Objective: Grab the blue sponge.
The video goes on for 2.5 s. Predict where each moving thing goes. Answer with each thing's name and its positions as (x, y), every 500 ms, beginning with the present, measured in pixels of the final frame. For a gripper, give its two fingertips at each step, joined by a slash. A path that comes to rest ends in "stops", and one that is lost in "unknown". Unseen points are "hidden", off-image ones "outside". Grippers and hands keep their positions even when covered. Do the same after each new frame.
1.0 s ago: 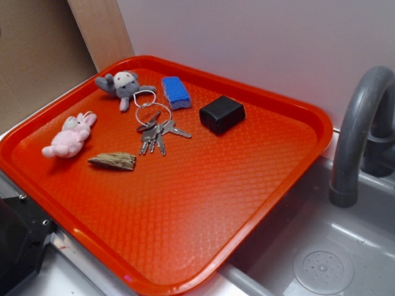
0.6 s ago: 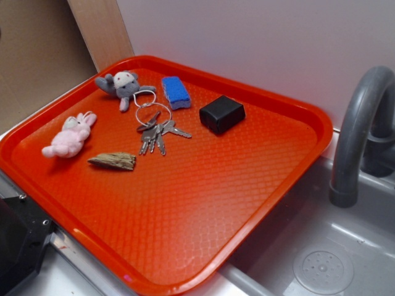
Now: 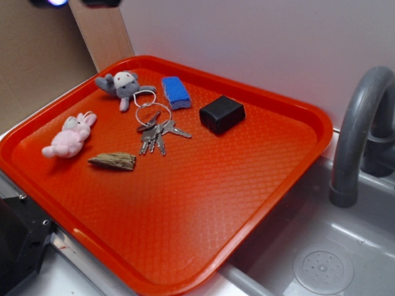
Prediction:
robot's right gripper: (64, 7)/(106, 7) outside (132, 36)/(175, 31) (155, 64)/(196, 60) (159, 86)/(198, 81) (161, 98)/(197, 94)

